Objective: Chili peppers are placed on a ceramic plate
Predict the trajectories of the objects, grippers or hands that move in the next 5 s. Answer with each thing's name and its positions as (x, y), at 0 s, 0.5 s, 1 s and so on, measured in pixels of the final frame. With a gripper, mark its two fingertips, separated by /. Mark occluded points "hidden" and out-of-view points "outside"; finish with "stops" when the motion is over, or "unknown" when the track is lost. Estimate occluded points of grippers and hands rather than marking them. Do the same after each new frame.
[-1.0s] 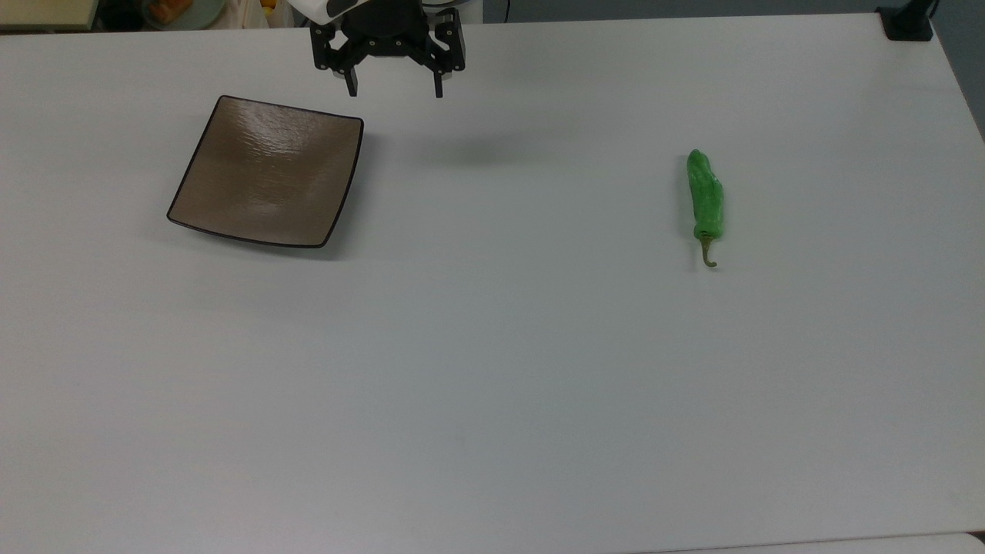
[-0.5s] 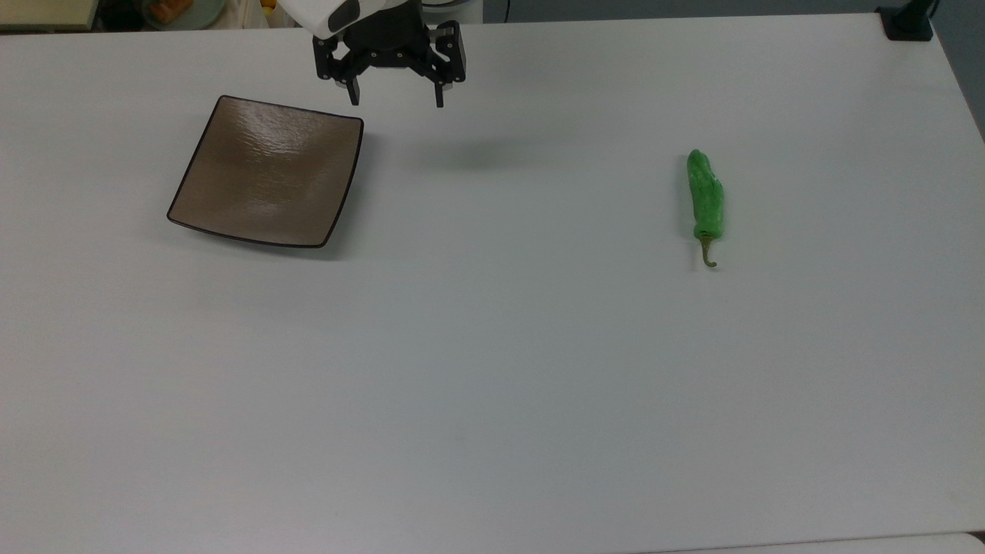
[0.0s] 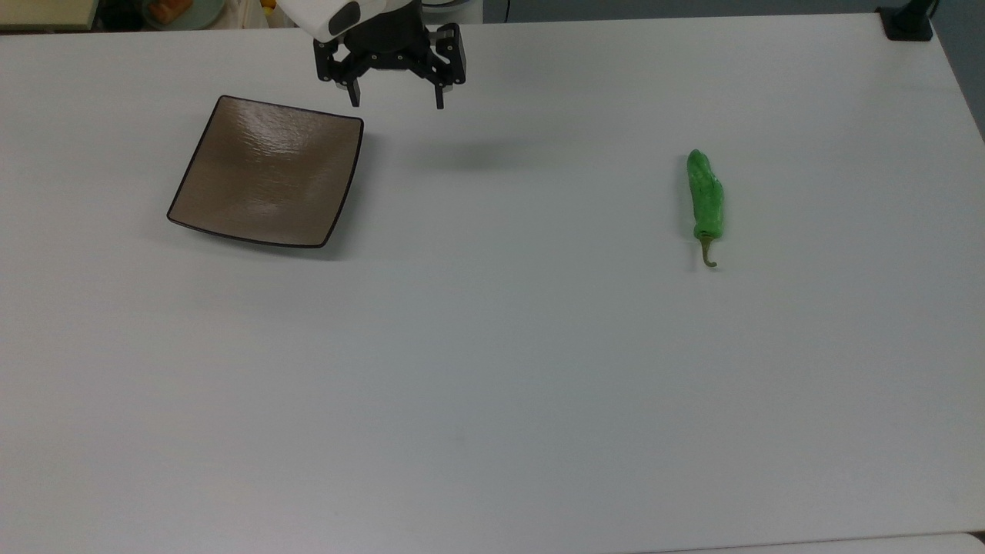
green chili pepper: (705, 200) (705, 200) (705, 200) (705, 200) (705, 200) (705, 200) (705, 200) (705, 200) (707, 201) (687, 194) (605, 173)
black two-finger gripper: (355, 106)/(440, 108) (360, 110)/(445, 115) (413, 141)/(496, 148) (507, 157)/(587, 163) (641, 163)/(719, 160) (687, 180)/(762, 178) (686, 205)/(753, 205) (688, 215)/(734, 214) (693, 218)/(724, 215) (672, 211)/(703, 208) (587, 188)/(620, 186)

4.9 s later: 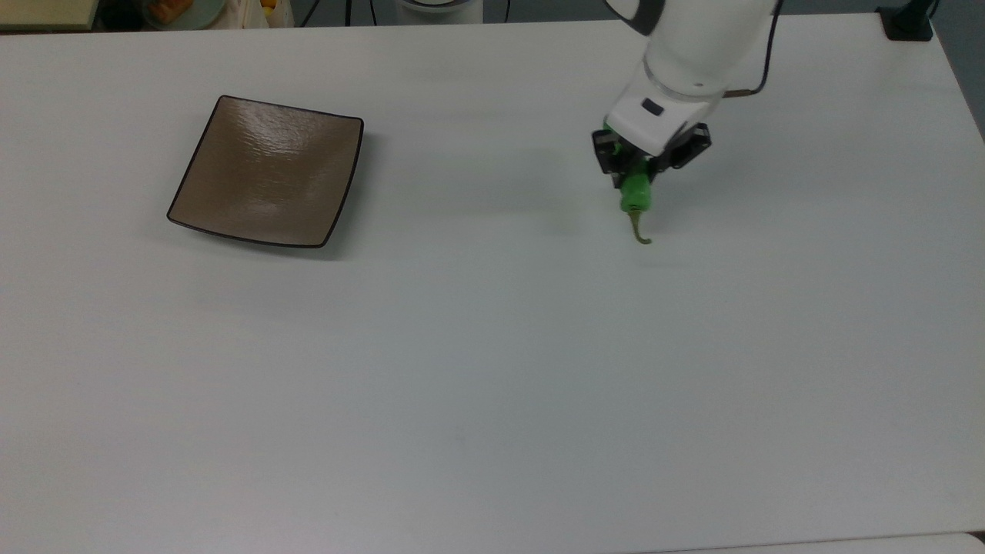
green chili pepper: (633, 172) (525, 176) (414, 180) (329, 173) (292, 164) (288, 162) (285, 175) stops
black two-finger gripper: (616, 188)/(648, 185) (507, 190)/(541, 188) (395, 194)/(430, 191) (310, 186)/(346, 183) (275, 175)/(309, 171) (265, 172)/(307, 166) (241, 165)/(323, 159) (267, 165)/(350, 165) (345, 139)/(432, 137) (400, 114)/(489, 111) (404, 92)/(493, 89)

